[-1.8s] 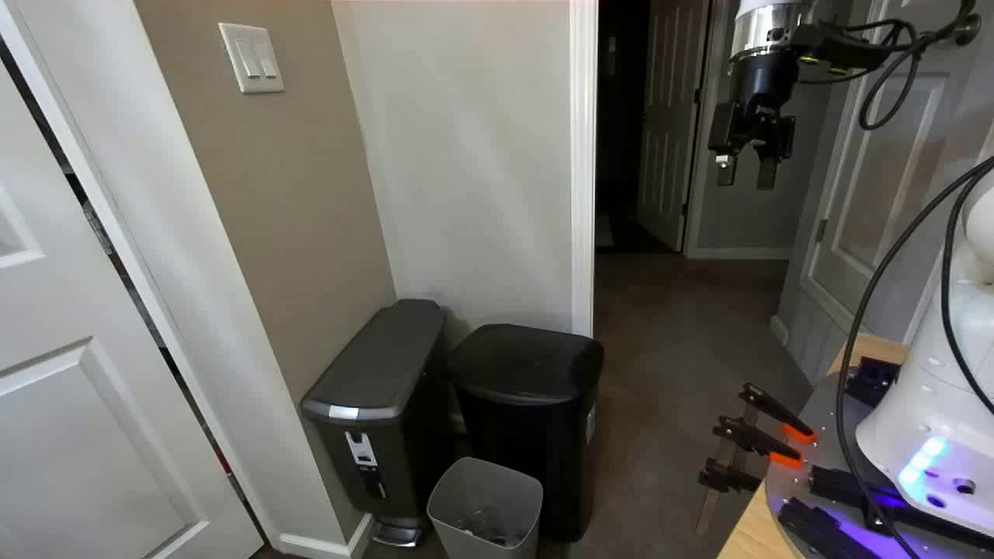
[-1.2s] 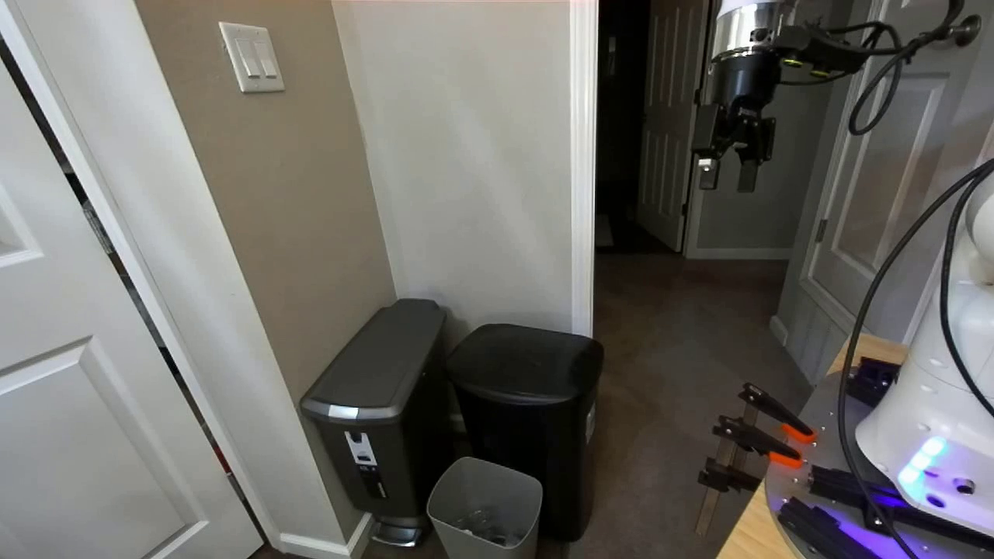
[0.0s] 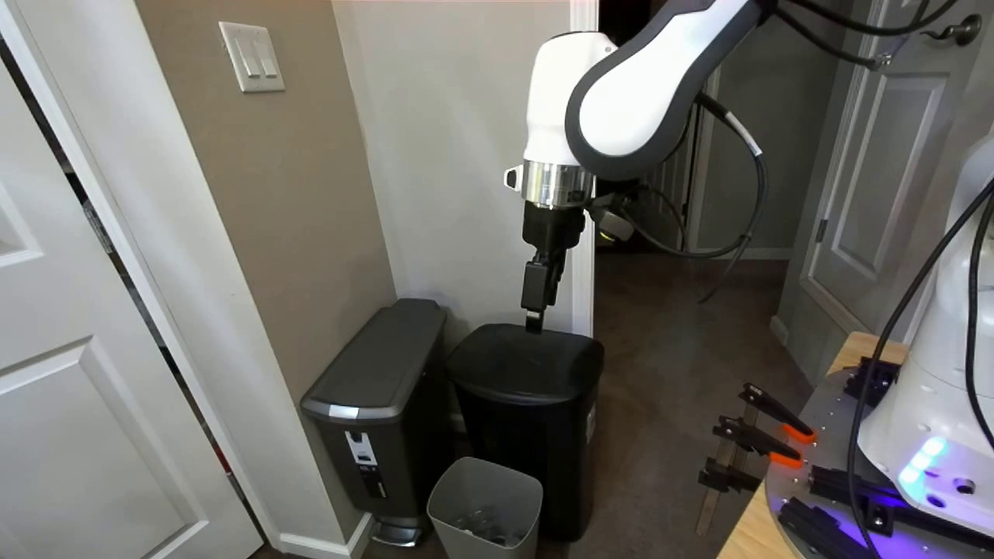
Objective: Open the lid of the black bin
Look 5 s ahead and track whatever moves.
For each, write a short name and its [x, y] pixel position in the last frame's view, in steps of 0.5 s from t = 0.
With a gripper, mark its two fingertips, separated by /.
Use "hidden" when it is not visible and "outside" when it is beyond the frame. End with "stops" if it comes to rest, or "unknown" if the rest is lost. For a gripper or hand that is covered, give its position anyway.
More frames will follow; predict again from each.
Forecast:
gripper: [547, 305]/[533, 330] [546, 304]/[532, 330] [516, 323]/[504, 352] [469, 351]/[460, 379] [469, 349]/[461, 377] [470, 344]/[463, 373] [476, 358]/[471, 390] [489, 369]/[487, 402] [493, 370]/[497, 404] [497, 374]/[502, 409] [496, 366]/[503, 401]

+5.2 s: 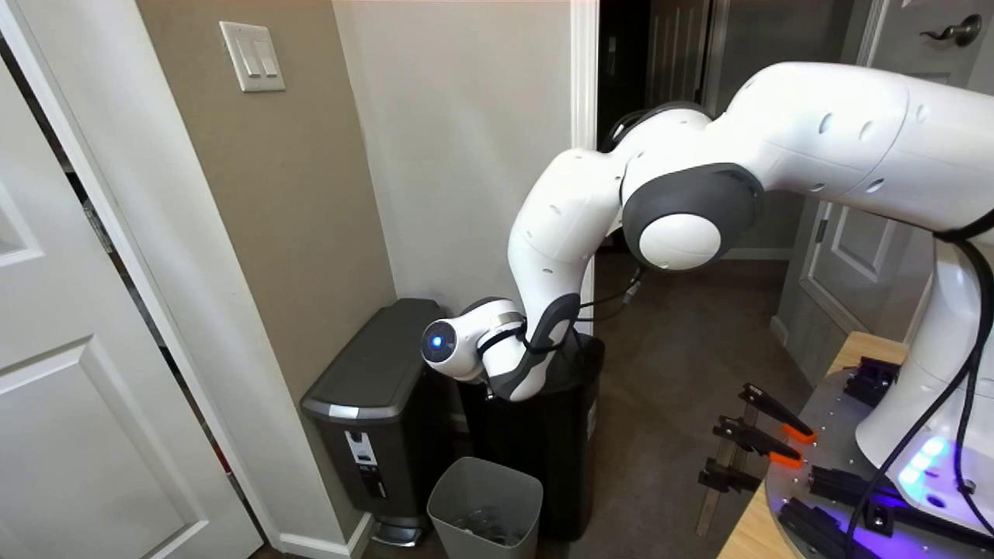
black bin lid: [527, 360] [528, 341] [525, 325] [527, 315] [531, 304] [531, 301] [532, 298] [532, 295] stops
gripper: [493, 359]/[501, 394] [485, 316]/[490, 351] [496, 285]/[495, 320] [519, 271]/[512, 305] [545, 255]/[531, 284] [547, 244]/[530, 272] [547, 242]/[529, 269] [554, 240]/[532, 260] [553, 241]/[531, 261] [553, 246]/[530, 264] [561, 238]/[535, 253]

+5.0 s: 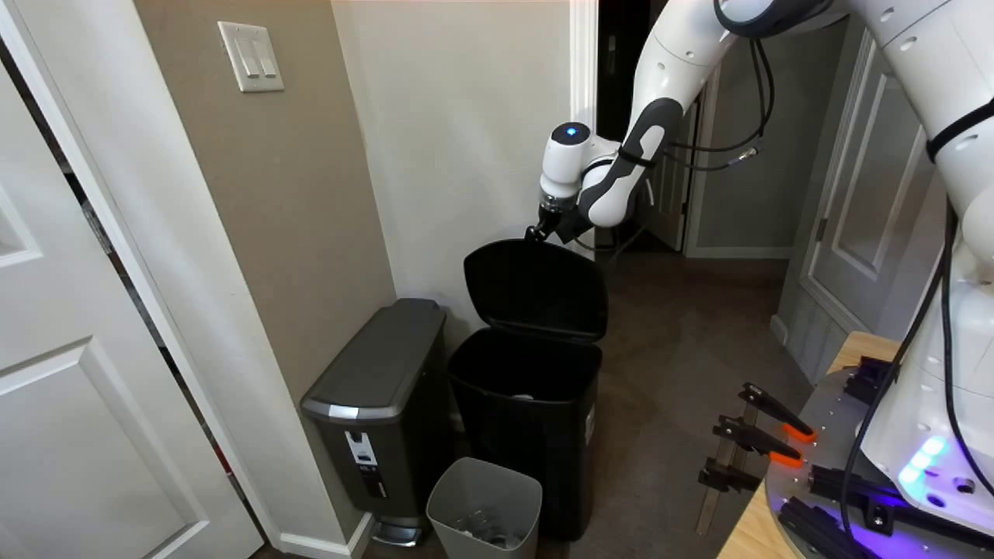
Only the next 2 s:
gripper: [561, 238]/[535, 253] [571, 221]/[543, 230] [567, 196]/[538, 201] [553, 196]/[524, 198] [533, 207]/[503, 205]

